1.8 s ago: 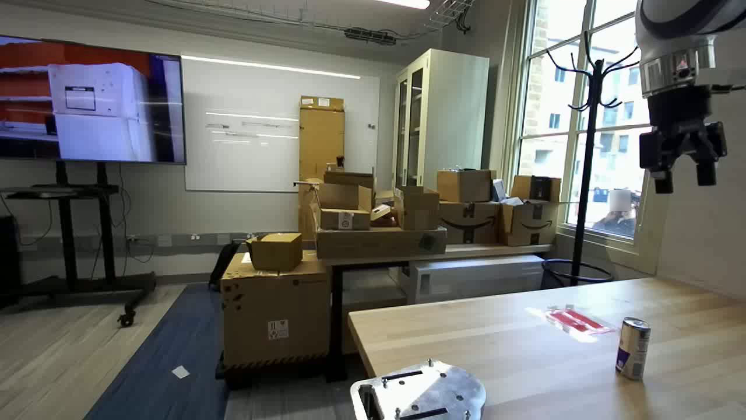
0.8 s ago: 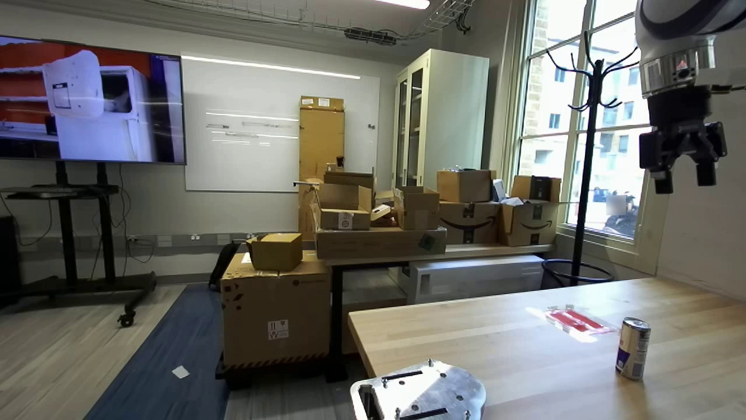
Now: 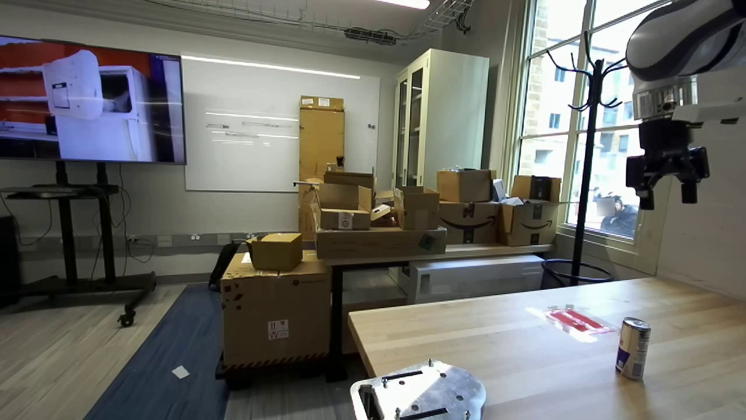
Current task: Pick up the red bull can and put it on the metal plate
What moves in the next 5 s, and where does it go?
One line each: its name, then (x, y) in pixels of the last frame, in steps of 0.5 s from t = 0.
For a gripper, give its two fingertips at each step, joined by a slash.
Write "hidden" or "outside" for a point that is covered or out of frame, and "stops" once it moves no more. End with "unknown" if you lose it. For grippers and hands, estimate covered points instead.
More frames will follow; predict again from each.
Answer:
gripper: (687, 204)/(650, 210) (681, 230)/(644, 235) (666, 262)/(629, 265) (680, 288)/(641, 290) (671, 305)/(631, 305) (662, 309)/(624, 310) (656, 320)/(619, 321) (656, 328)/(618, 328) stops

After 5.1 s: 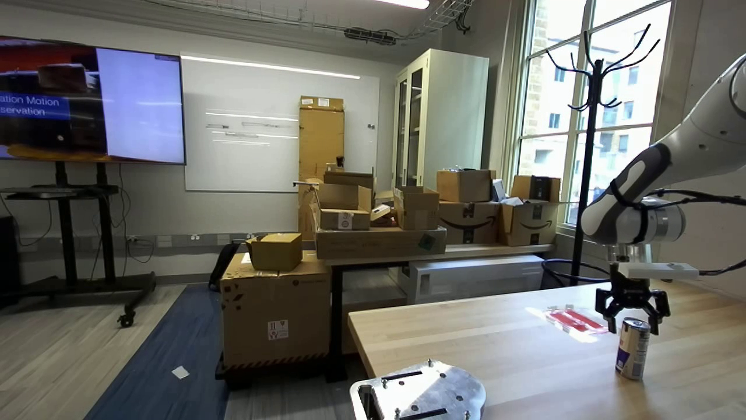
red bull can: (632, 349) (632, 346) (627, 339) (591, 305) (555, 271) (512, 273) (469, 275) (447, 297) (446, 317) (443, 326) (440, 341)
gripper: (653, 334)/(616, 334) (648, 341)/(624, 341) (648, 332)/(625, 331) (625, 289)/(604, 291) (568, 261)/(551, 265) (515, 255)/(502, 262) (475, 258)/(465, 269) (454, 281)/(445, 294) (454, 300)/(445, 313) (450, 307)/(441, 320) (451, 326)/(443, 339)

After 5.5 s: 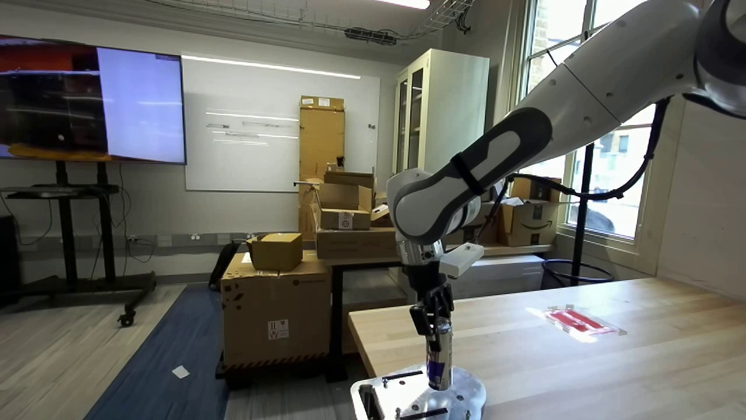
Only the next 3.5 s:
gripper: (446, 336)/(437, 349) (440, 339)/(431, 352) (437, 342)/(428, 354) (441, 326)/(425, 343) (453, 285)/(436, 298) (484, 256)/(466, 267) (540, 245)/(517, 251) (575, 238)/(550, 242)

